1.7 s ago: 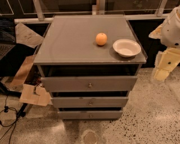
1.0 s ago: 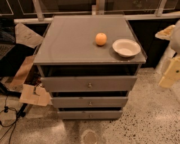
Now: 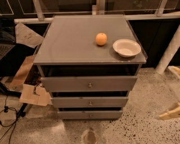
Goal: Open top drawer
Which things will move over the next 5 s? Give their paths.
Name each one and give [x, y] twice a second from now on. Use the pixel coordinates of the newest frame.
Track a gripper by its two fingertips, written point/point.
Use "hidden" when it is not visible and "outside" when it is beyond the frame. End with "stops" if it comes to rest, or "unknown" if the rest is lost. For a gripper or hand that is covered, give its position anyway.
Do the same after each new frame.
robot gripper with yellow fingers: [168, 67]/[156, 117] [159, 66]/[147, 115] [150, 66]/[138, 112] [140, 66]/[125, 110] [130, 68]/[111, 105] [121, 69]/[103, 98] [115, 76]/[107, 89] [111, 81]/[109, 83] [109, 80]/[107, 82] [106, 79]/[105, 81] [105, 78]/[104, 80]

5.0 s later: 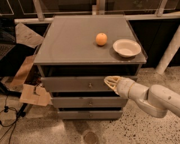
robot gripper with yellow fingers: [105, 78]/[104, 80] [107, 78]/[106, 81] [107, 76]/[106, 78] [105, 71]/[104, 73] [103, 68]/[102, 70] [103, 68]/[102, 70] [103, 68]/[102, 70] [103, 69]/[102, 71] [99, 70]/[98, 72] [106, 71]/[105, 73] [105, 70]/[104, 73]

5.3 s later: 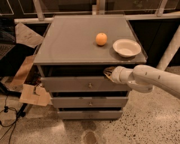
gray drawer with metal knob: [89, 77] [89, 78] [89, 79] [89, 79] [89, 80] stops
robot gripper with yellow fingers: [104, 70]/[103, 72] [104, 71]/[103, 73] [104, 72]/[104, 75] [105, 75]/[104, 77] [105, 77]/[105, 80] [105, 81]/[105, 83] [104, 78]/[103, 81] [104, 74]/[103, 76] [103, 74]/[103, 76] [103, 76]/[102, 78] [103, 77]/[102, 79]

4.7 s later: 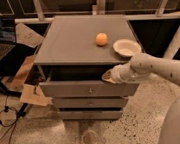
gray drawer with metal knob: [89, 81] [89, 81] [89, 82] [89, 82] [89, 82] [89, 82] [89, 83] [89, 83] [89, 85] stops
robot gripper with yellow fingers: [103, 76]/[102, 79] [103, 77]/[102, 79] [103, 77]/[102, 79] [105, 77]/[104, 80] [107, 78]/[106, 80] [107, 78]/[106, 80] [107, 79]/[106, 81] [107, 80]/[106, 82] [108, 82]/[108, 84] stops

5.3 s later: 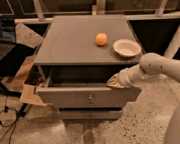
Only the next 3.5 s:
robot gripper with yellow fingers: [108, 82]/[107, 85] [108, 83]/[108, 85] [109, 84]/[108, 86] [110, 86]/[109, 88] [112, 90]/[112, 92] [112, 90]/[112, 92] [111, 87]/[111, 94] [118, 72]/[114, 101]

